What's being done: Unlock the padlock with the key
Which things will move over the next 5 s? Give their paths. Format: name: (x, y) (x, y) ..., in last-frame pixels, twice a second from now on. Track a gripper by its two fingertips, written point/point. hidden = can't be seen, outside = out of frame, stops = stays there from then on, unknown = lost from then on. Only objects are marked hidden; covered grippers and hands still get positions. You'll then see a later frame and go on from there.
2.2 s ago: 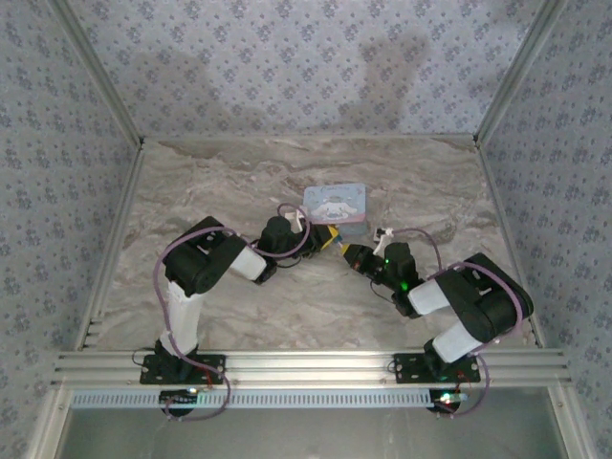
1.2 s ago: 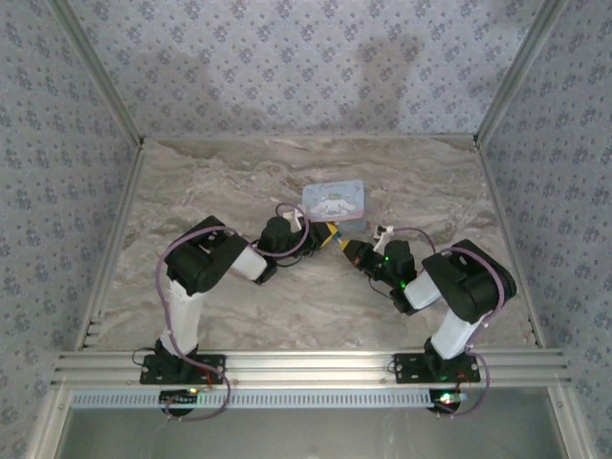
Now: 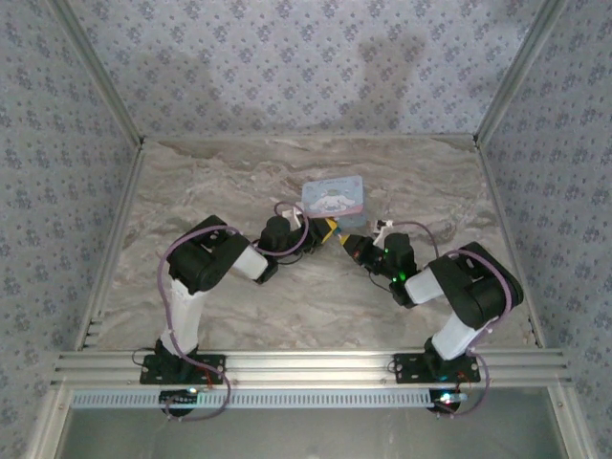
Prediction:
light blue cartoon tin box: (334, 202) (334, 202) (335, 202) (335, 202) (337, 203) (335, 202) (334, 201) (334, 201) (338, 207) (347, 215) (356, 222)
small blue padlock: (338, 230) (336, 228) (335, 226) (335, 226) (337, 226) (334, 225) (332, 225) (332, 226) (337, 232) (345, 240) (351, 247)
small metal key: (340, 237) (339, 235) (338, 234) (338, 233) (339, 232) (337, 231) (335, 231) (335, 231) (339, 239) (348, 248) (355, 254)
robot's left gripper: (335, 227)/(335, 226) (333, 225)/(334, 224) (332, 224)/(332, 223) (331, 225)/(331, 224) (333, 223)/(333, 222) (332, 224)/(332, 223) (330, 226)/(330, 225) (330, 226)/(330, 225) (334, 230)/(334, 229) (348, 243)/(348, 242) (349, 245)/(350, 244)
robot's right gripper: (343, 239)/(343, 239) (341, 237)/(341, 237) (340, 236)/(340, 236) (339, 236)/(339, 236) (340, 233)/(340, 233) (338, 234)/(338, 234) (334, 233)/(334, 233) (334, 233)/(334, 233) (337, 237)/(339, 240) (349, 252)/(357, 257) (355, 258)/(368, 258)

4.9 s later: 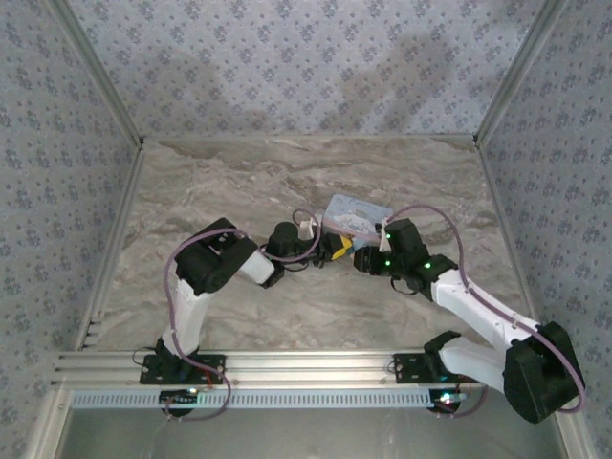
small metal key: (355, 254) hidden hidden hidden hidden hidden (345, 266) (347, 263) (348, 259) hidden hidden
robot's left gripper: (349, 245)/(350, 244) (349, 245)/(350, 244) (350, 246)/(350, 245) (349, 244)/(349, 243) (349, 244)/(349, 243) (343, 254)/(343, 253) (338, 258)/(340, 255) (333, 261)/(337, 256) (316, 242)/(325, 237) (306, 231)/(316, 226) (303, 230)/(313, 225)
robot's right gripper: (356, 258)/(368, 259) (348, 259)/(363, 255) (346, 259)/(359, 254) (351, 255)/(353, 254) (348, 257)/(354, 254) (348, 267)/(357, 264) (356, 263)/(364, 262) (357, 245)/(367, 244) (351, 254)/(363, 251) (346, 256)/(358, 253) (345, 255)/(352, 253)

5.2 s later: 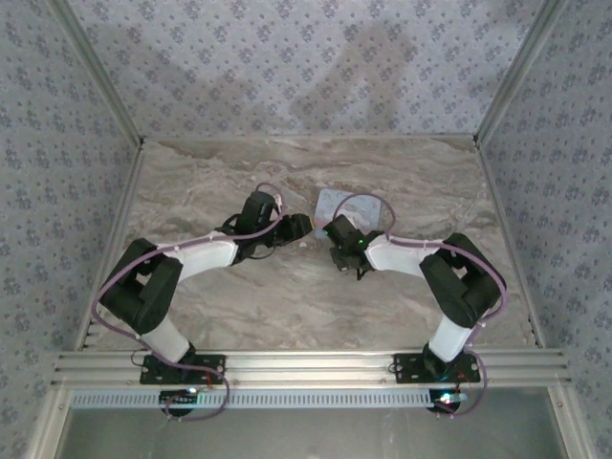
light blue cartoon tin box: (347, 215) (347, 218) (344, 224) (343, 227) (342, 228) (342, 228) (340, 231) stops
robot's left gripper: (302, 231)/(312, 226) (305, 222)/(316, 217) (304, 219)/(315, 214) (307, 220)/(318, 216) (309, 220)/(319, 216) (309, 221)/(319, 216) (297, 220)/(307, 215) (274, 222)/(286, 216) (260, 231)/(273, 226) (252, 239)/(266, 234) (249, 241)/(263, 236)
robot's right gripper: (345, 255)/(350, 253) (347, 259)/(348, 258) (345, 260)/(346, 259) (339, 262)/(340, 262) (332, 263)/(332, 262) (325, 265)/(326, 264) (323, 261)/(324, 260) (340, 249)/(341, 248) (408, 250)/(409, 250) (412, 263)/(413, 263) (406, 261)/(410, 262)

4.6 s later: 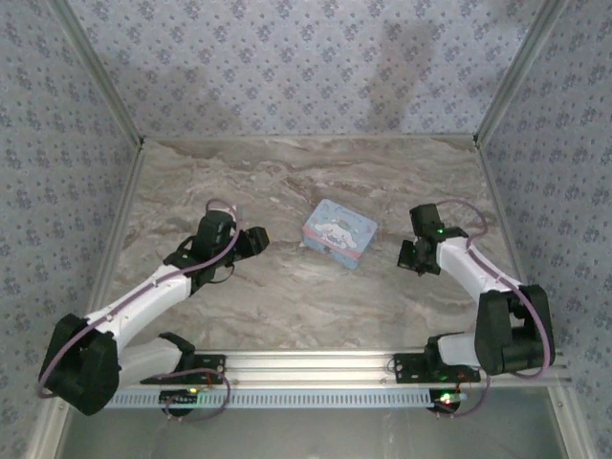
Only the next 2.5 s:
robot's left gripper: (251, 240)/(265, 235) (248, 241)/(263, 236) (234, 245)/(262, 235) (177, 217)/(212, 209) (169, 236)/(201, 229) (174, 225)/(206, 222)
robot's right gripper: (411, 264)/(412, 264) (405, 260)/(411, 261) (397, 239)/(429, 249) (431, 217)/(466, 229) (428, 220)/(462, 230) (416, 219)/(450, 224)

